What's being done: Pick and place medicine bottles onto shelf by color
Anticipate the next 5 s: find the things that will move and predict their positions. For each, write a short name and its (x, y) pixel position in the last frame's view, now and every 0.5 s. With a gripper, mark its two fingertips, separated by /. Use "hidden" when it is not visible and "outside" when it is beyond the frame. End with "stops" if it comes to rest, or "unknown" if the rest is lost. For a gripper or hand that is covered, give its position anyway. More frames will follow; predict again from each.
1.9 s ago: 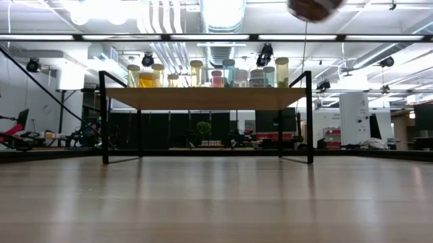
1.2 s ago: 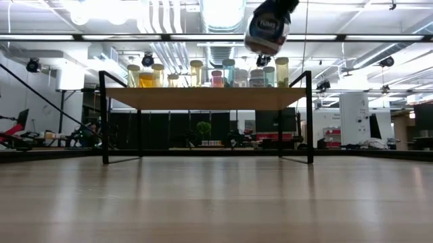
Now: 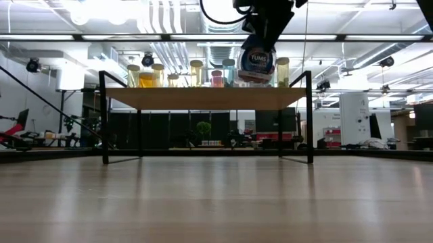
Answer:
robot's right gripper: (265, 59)/(258, 62) (265, 65)/(258, 68) (261, 64)/(254, 68) (254, 38)/(249, 44) outside outside outside outside outside outside outside

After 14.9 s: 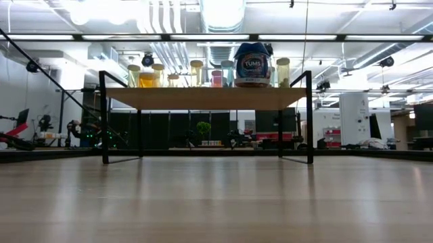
small dark-capped bottle: hidden hidden hidden (196, 67) (193, 77) (191, 83) stops
robot's left gripper: outside outside outside outside outside outside outside outside outside (104, 46)/(104, 46) (106, 56)/(106, 56)
robot's right gripper: outside outside/(221, 6) (201, 30)/(205, 35) (193, 65)/(198, 68) (190, 75)/(194, 77) (188, 74)/(195, 77) outside outside (328, 4)/(326, 8) (339, 37)/(338, 38) (331, 57)/(330, 59)

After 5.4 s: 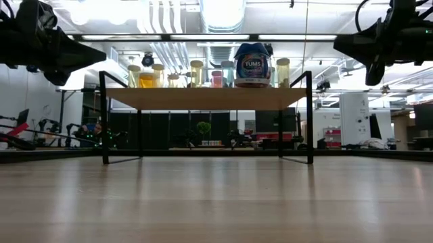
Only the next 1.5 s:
robot's left gripper: (107, 61)/(107, 61) (108, 66)/(108, 66) (108, 70)/(108, 70) (108, 71)/(108, 71)

